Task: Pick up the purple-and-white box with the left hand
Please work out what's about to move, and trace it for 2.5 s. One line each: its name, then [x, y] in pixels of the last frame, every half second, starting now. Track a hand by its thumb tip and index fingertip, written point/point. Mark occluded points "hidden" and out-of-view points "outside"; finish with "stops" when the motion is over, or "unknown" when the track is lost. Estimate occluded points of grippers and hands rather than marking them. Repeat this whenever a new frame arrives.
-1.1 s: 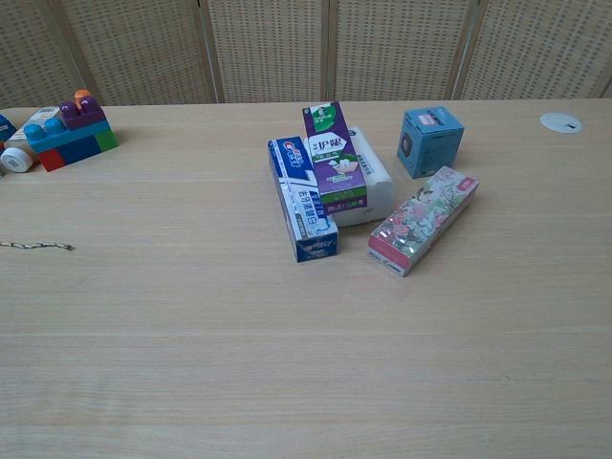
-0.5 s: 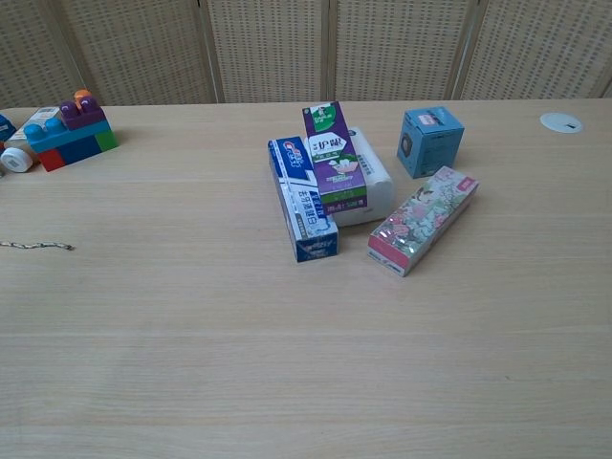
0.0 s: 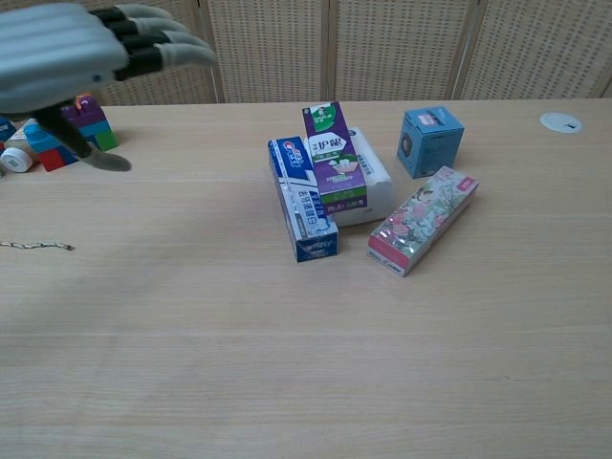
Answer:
purple-and-white box: [335, 158] [335, 158] [334, 155] [327, 129] [306, 42] hidden
left robot hand: [128, 166]/[215, 60] [241, 190]/[333, 114] [302, 199]/[377, 141] [331, 176]/[373, 129] [327, 96]/[369, 38] outside

